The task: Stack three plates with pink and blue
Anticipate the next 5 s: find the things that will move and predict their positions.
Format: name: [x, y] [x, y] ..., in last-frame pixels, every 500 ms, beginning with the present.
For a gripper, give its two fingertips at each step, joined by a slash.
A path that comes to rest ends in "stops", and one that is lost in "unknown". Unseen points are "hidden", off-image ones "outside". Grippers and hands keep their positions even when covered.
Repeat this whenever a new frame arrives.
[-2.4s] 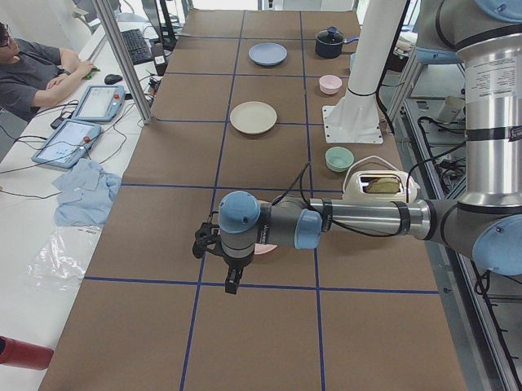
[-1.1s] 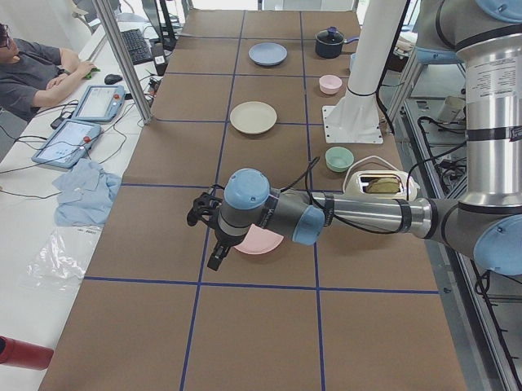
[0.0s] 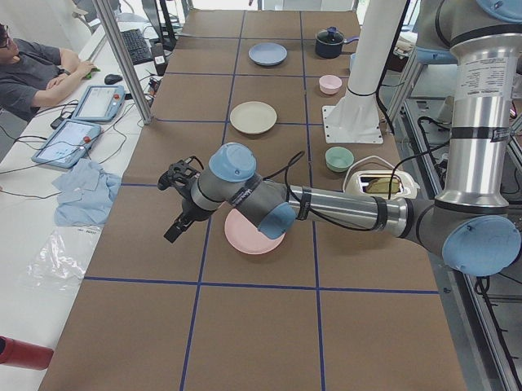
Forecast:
pink plate: [254, 227] [254, 227] [256, 226] [260, 224] [264, 221] [258, 191] [248, 153] [240, 121] [242, 112] [245, 106] [248, 110]
robot's left gripper: [190, 250]/[209, 228] [216, 266]/[229, 243] [232, 266]/[241, 243] [242, 260]/[248, 244] [250, 247]/[250, 246] [244, 223]/[245, 222] [230, 171]/[231, 170] [236, 130]/[237, 129] [239, 124]/[239, 123] [243, 125]/[243, 124] [244, 127]/[245, 127]
robot's right gripper: [247, 23]/[244, 17] [246, 34]/[245, 27] stops

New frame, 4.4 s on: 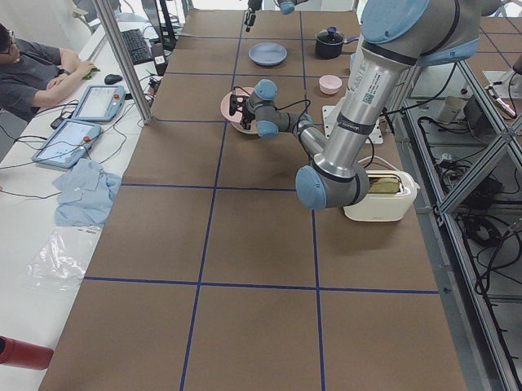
pink plate: [244, 105] [247, 109] [250, 112] [252, 115] stops
blue plate: [268, 54] [268, 54] [268, 54] [268, 54] [268, 54] [268, 54] [268, 54] [268, 55] [269, 56] [269, 57] [259, 66]
robot's left gripper: [242, 124]/[242, 123] [244, 127]/[244, 126] [246, 128]/[246, 127] [248, 130]/[248, 129] [247, 132]/[249, 121] [238, 130]/[246, 114] [197, 163]/[216, 151] [175, 192]/[199, 182] [174, 195]/[199, 184] [175, 197]/[200, 185] [177, 199]/[201, 187]
robot's right gripper: [247, 34]/[245, 28] [247, 34]/[245, 28] [247, 34]/[245, 28] [247, 34]/[245, 28] [247, 34]/[245, 28] [251, 36]/[250, 30] [265, 39]/[264, 33] [270, 46]/[269, 40] [270, 48]/[269, 46] [267, 49]/[267, 48] [257, 50]/[257, 50]

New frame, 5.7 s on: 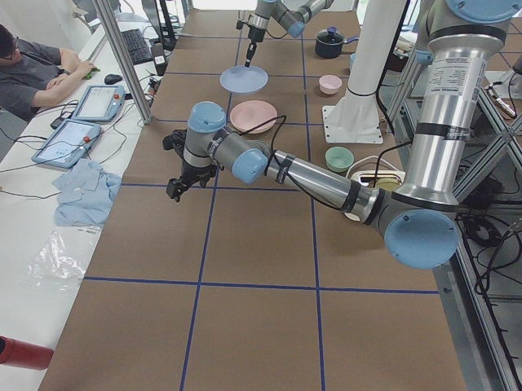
blue plate: [244, 79] [248, 94] [252, 110] [253, 114] stops
robot's left gripper: [177, 199]/[201, 187] [177, 199]/[201, 187] [177, 199]/[201, 187] [178, 202]/[201, 189] [184, 227]/[206, 211] [195, 275]/[213, 251] [220, 285]/[232, 257] [224, 279]/[235, 251] [222, 284]/[233, 255] stops
robot's right gripper: [246, 71]/[247, 71] [254, 91]/[254, 91] [255, 96]/[255, 95] [253, 91]/[255, 85] [242, 67]/[243, 59] [233, 31]/[231, 22] [245, 10]/[241, 2] [264, 5]/outside stops

